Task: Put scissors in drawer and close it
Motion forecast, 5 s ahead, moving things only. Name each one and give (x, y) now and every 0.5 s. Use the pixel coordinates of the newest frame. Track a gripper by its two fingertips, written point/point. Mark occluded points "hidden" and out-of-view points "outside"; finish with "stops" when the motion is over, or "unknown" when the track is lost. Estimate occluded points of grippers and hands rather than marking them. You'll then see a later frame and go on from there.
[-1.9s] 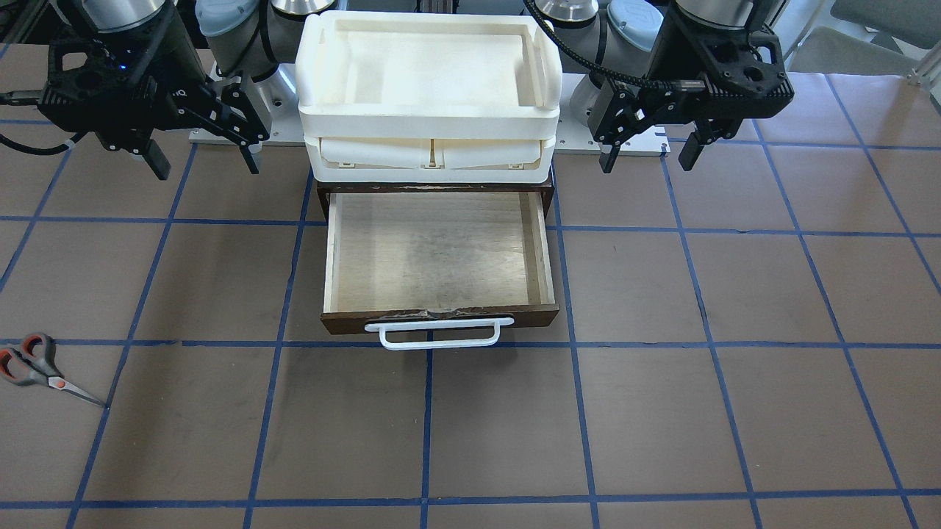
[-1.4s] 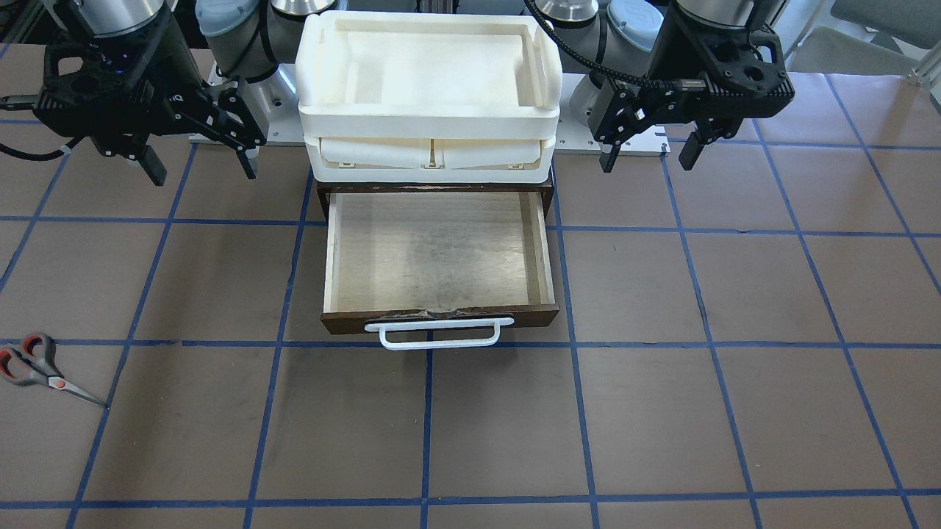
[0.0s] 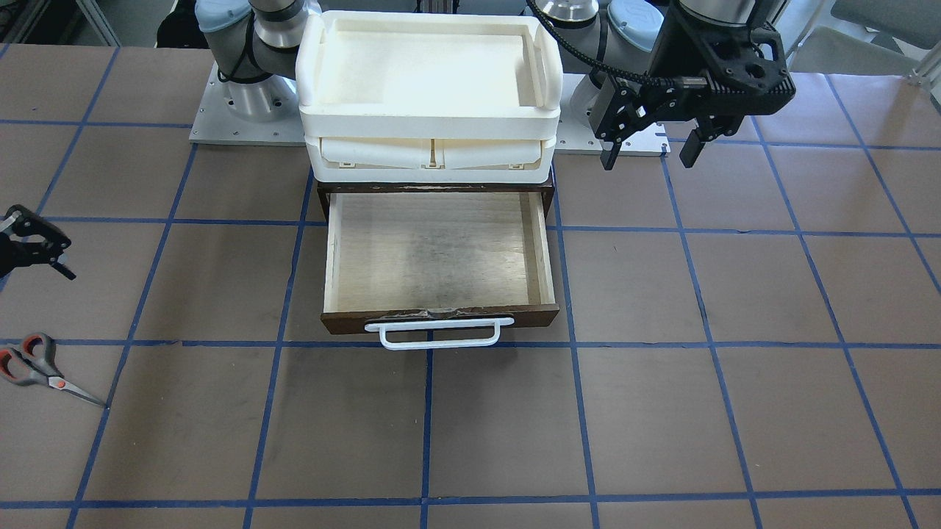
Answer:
orange and grey scissors: (44, 373) (44, 373) (44, 373) (44, 373) (44, 373) (43, 374) (38, 374) (17, 372) (83, 343) (178, 306) (263, 276)
left gripper: (0, 285)/(73, 278) (11, 326)/(72, 303) (21, 368)/(70, 328) (32, 409)/(68, 352) (35, 405)/(69, 354) (39, 396)/(63, 363) (39, 387)/(53, 371) (12, 382)/(27, 367) (76, 354)/(88, 340) (169, 318)/(178, 305) (253, 289)/(260, 277)

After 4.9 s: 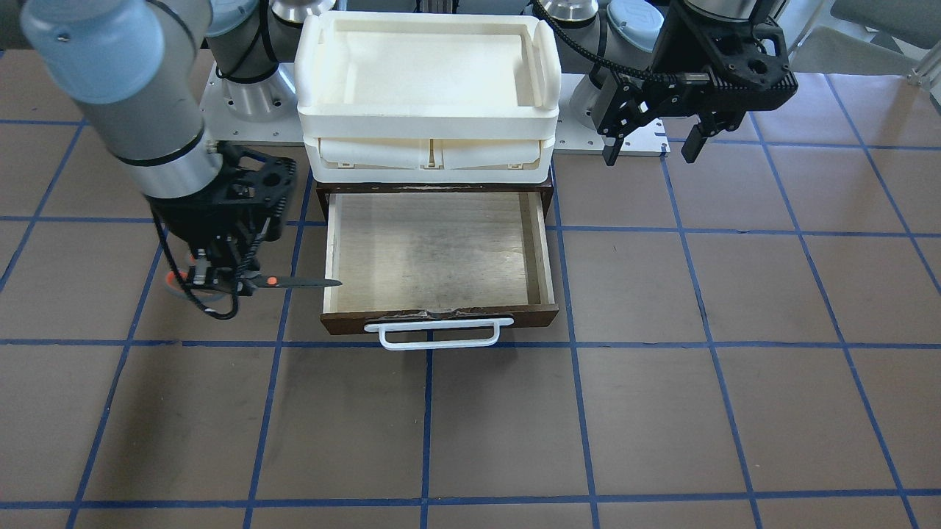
orange and grey scissors: (249, 278) (307, 270) (366, 263) (414, 258) (422, 262) stops
left gripper: (238, 291)/(246, 279) (299, 284)/(305, 272) (360, 277)/(364, 264) (410, 272)/(412, 259) (420, 275)/(422, 262) (425, 279)/(426, 262) (424, 284)/(426, 260) (405, 285)/(414, 250) (346, 277)/(377, 223) (278, 260)/(332, 221) (209, 242)/(287, 222)

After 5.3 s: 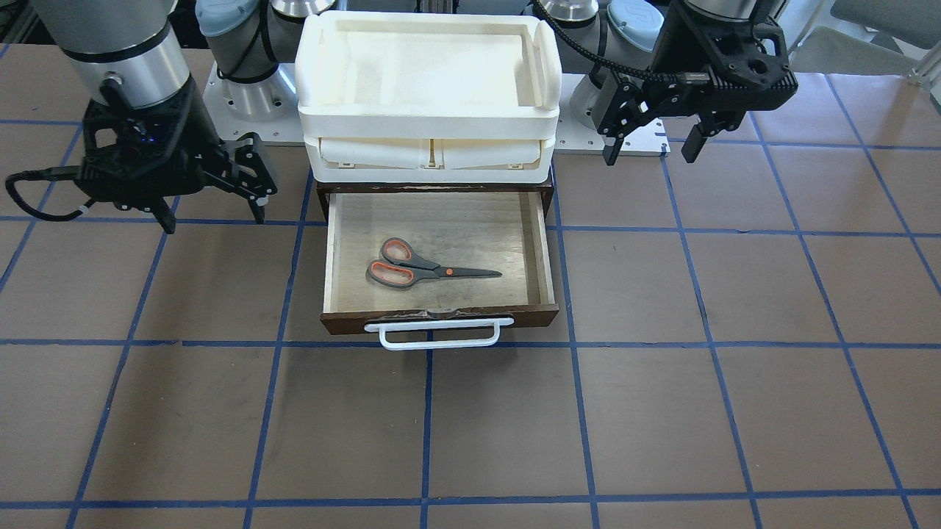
left gripper: (169, 232)/(260, 222) (171, 216)/(260, 214) (174, 201)/(259, 207) (175, 192)/(260, 200) (178, 190)/(264, 197) (182, 189)/(268, 194) stops

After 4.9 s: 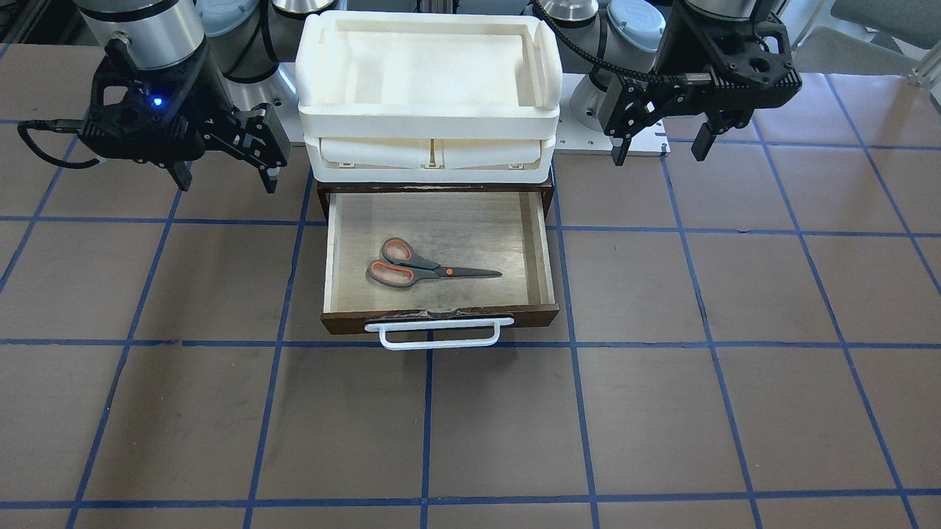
right gripper: (617, 165)/(698, 160) (618, 165)/(699, 160) (619, 165)/(699, 160) (609, 178)/(690, 174) (563, 243)/(645, 239) (517, 307)/(600, 304) (475, 364)/(555, 361) (458, 382)/(508, 381) (440, 401)/(462, 400) (432, 396)/(444, 396) (431, 378)/(443, 378)

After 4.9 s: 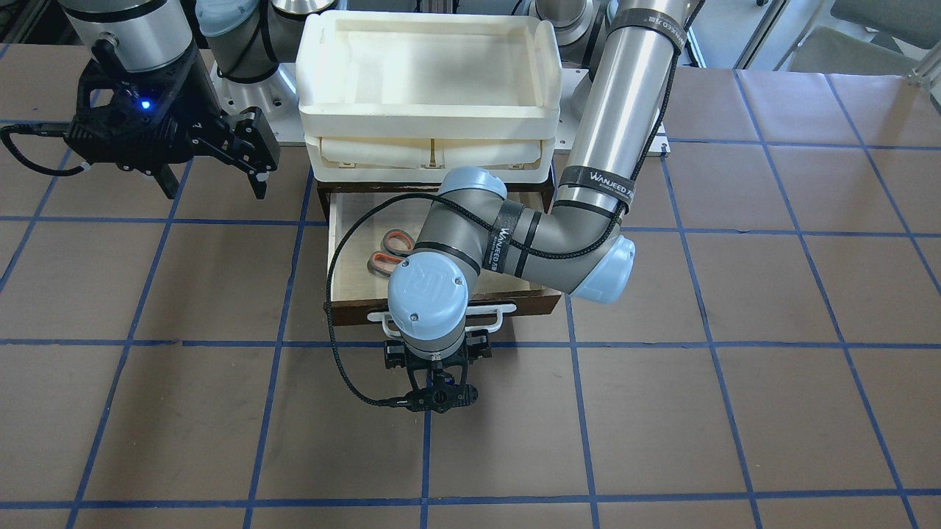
orange and grey scissors: (426, 257) (427, 240) (428, 223) (428, 215) hidden hidden hidden hidden hidden hidden hidden
wooden drawer with white handle: (440, 254) (439, 239) (438, 224) (438, 210) (437, 199) (436, 187) stops
right gripper: (431, 384)/(443, 384) (431, 360)/(443, 360) (431, 337)/(443, 337) (430, 315)/(442, 314) (429, 294)/(441, 293) (428, 273)/(440, 272) (428, 263)/(440, 261) (416, 258)/(452, 257) (396, 255)/(472, 253) (418, 210)/(499, 209) (451, 171)/(533, 171)

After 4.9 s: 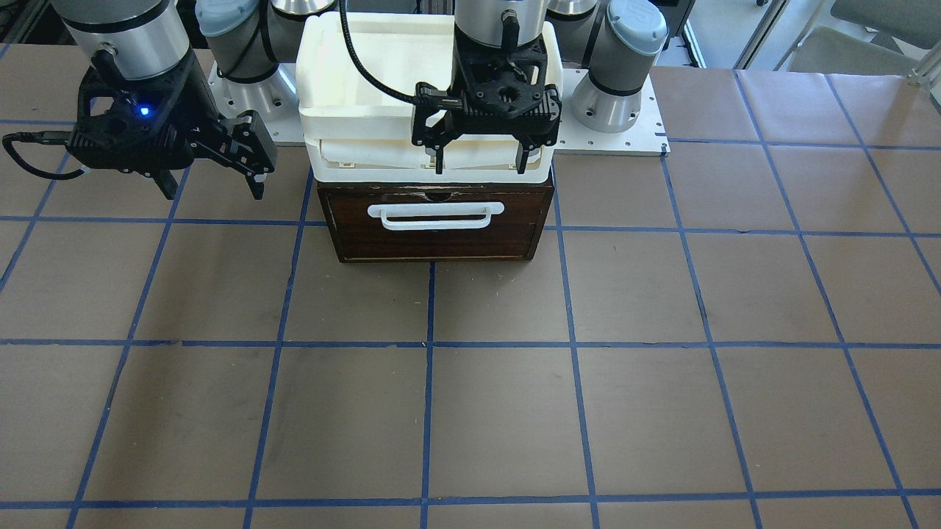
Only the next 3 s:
left gripper: (171, 198)/(259, 198) (170, 195)/(259, 194) (169, 191)/(259, 190) (169, 188)/(259, 186) stops
right gripper: (438, 173)/(520, 173) (490, 163)/(571, 162) (542, 153)/(621, 150) (582, 147)/(660, 142) (583, 152)/(661, 149) (583, 157)/(663, 155) (584, 160)/(663, 159)

